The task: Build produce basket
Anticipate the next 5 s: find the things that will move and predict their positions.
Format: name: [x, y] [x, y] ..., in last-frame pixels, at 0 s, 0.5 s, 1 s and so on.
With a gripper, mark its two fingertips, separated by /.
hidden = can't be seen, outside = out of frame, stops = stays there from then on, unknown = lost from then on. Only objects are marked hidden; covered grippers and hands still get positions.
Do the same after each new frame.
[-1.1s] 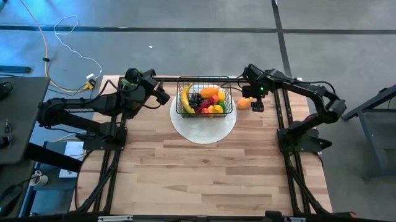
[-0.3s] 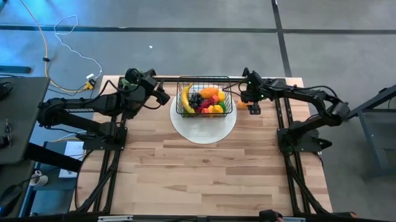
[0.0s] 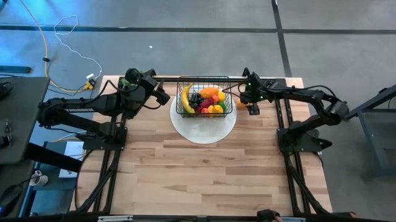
yellow-orange mango: [244, 102] [244, 101] [244, 92] [244, 76] [229, 79] [214, 82] [204, 86] [199, 88] stops
robot's left gripper: [154, 69]/[164, 77] [154, 69]/[163, 77] [154, 69]/[163, 77] [154, 69]/[164, 76] [154, 69]/[164, 76] [155, 70]/[165, 77] [159, 72]/[168, 80] [164, 82]/[173, 89] [165, 101]/[171, 109] [163, 113]/[165, 121] [160, 120]/[160, 128]
robot's right gripper: [245, 106]/[244, 95] [246, 106]/[246, 97] [248, 104]/[251, 98] [243, 83]/[248, 77] [222, 78]/[226, 71] [210, 90]/[213, 82] [208, 88]/[210, 78] [209, 87]/[213, 78] [205, 93]/[209, 84] [193, 97]/[197, 89] [193, 106]/[198, 97]

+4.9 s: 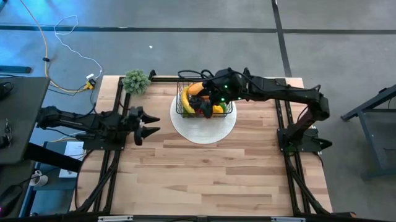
robot's right gripper: [192, 104]/[197, 96] [205, 99]/[209, 89] [246, 84]/[252, 73] [263, 90]/[269, 81] [253, 110]/[256, 102] [247, 119]/[249, 111] stops

